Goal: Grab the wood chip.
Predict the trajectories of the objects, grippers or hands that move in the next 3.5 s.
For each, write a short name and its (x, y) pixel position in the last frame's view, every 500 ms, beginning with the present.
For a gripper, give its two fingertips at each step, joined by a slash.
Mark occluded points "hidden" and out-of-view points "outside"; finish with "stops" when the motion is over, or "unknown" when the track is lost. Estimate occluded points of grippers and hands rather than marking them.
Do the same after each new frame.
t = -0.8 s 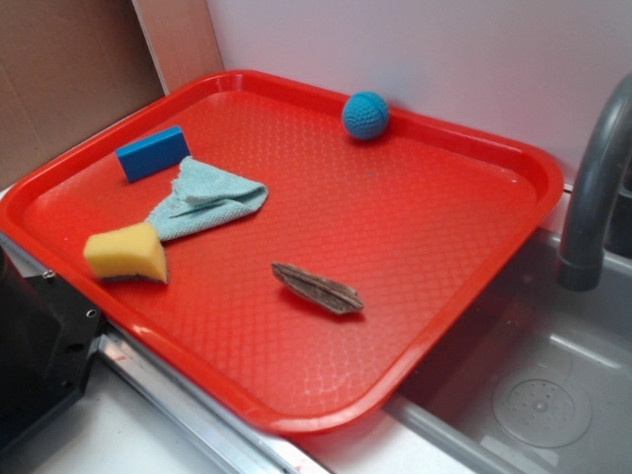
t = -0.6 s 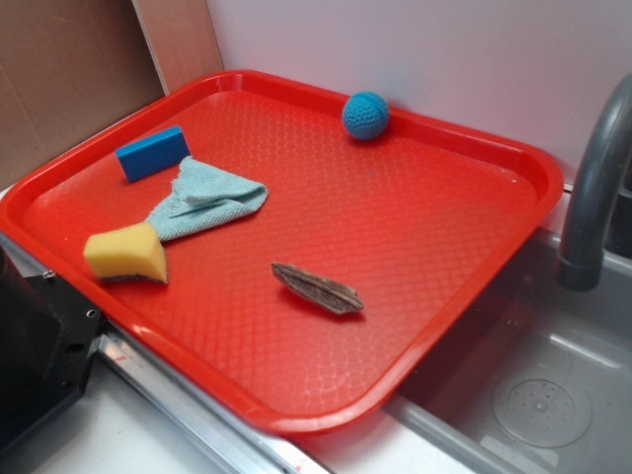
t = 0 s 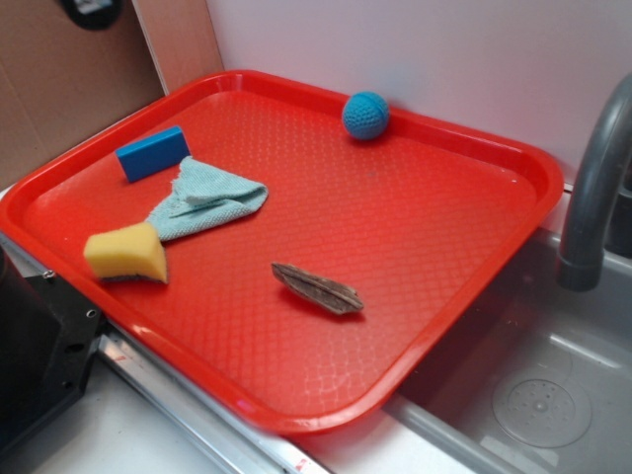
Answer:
brown wood chip: (317, 288) (317, 288) (317, 288) (318, 287) (322, 283) (322, 273) (310, 240) (291, 107)
robot's right gripper: outside/(96, 1) (227, 20)/(212, 63) (270, 83)/(251, 134) (319, 192)/(293, 250) (335, 257)/(308, 314) (344, 275)/(330, 314) (318, 235)/(321, 267) (286, 69)/(307, 85)

